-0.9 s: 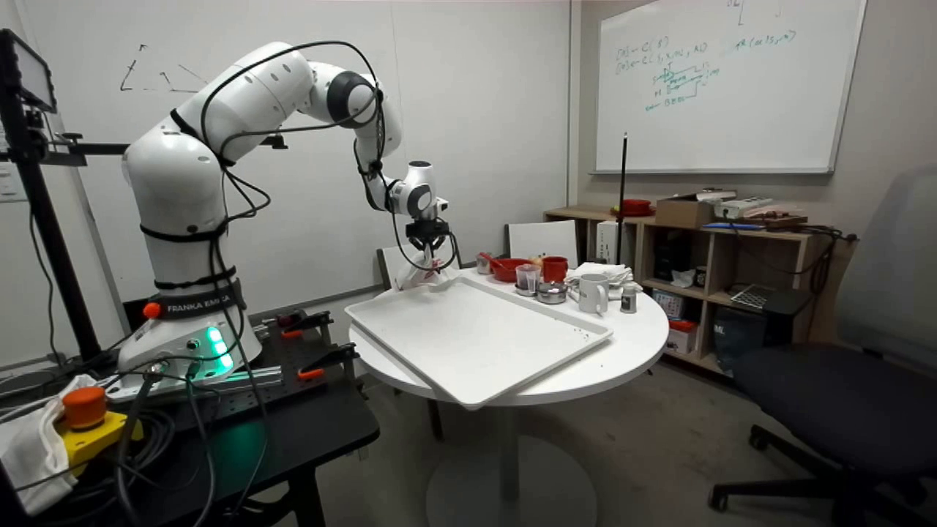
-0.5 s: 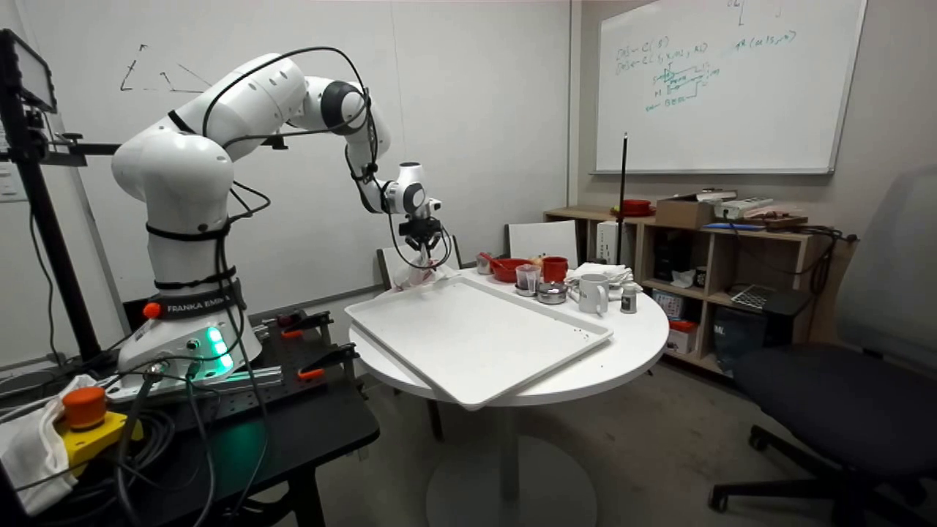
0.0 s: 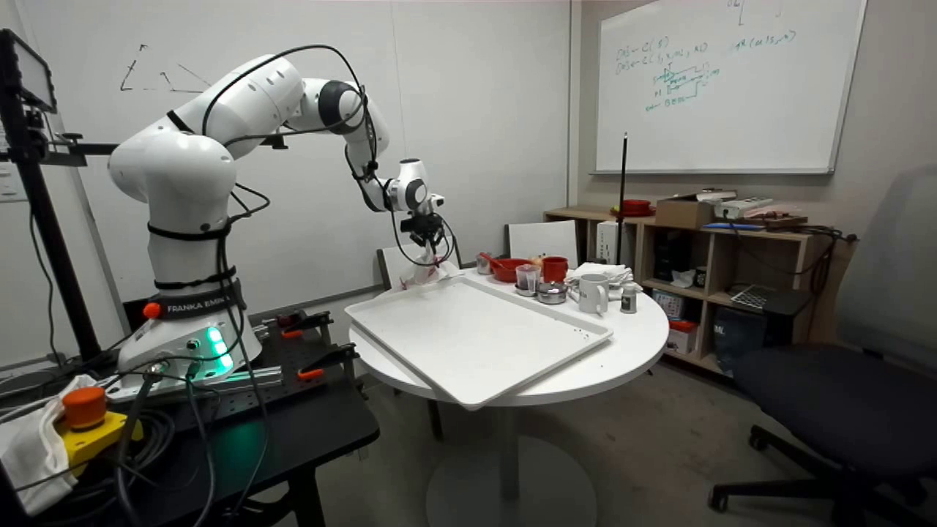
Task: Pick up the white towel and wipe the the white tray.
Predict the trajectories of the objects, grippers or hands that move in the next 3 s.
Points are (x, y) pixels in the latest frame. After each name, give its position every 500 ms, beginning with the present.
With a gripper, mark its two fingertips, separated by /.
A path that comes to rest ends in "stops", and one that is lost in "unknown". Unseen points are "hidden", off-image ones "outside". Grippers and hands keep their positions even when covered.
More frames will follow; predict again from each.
gripper: (433, 255)/(431, 255) (436, 255)/(434, 255) (439, 253)/(431, 254) (446, 248)/(426, 251) (443, 234)/(422, 237) (449, 228)/(428, 231) (464, 241)/(443, 241)

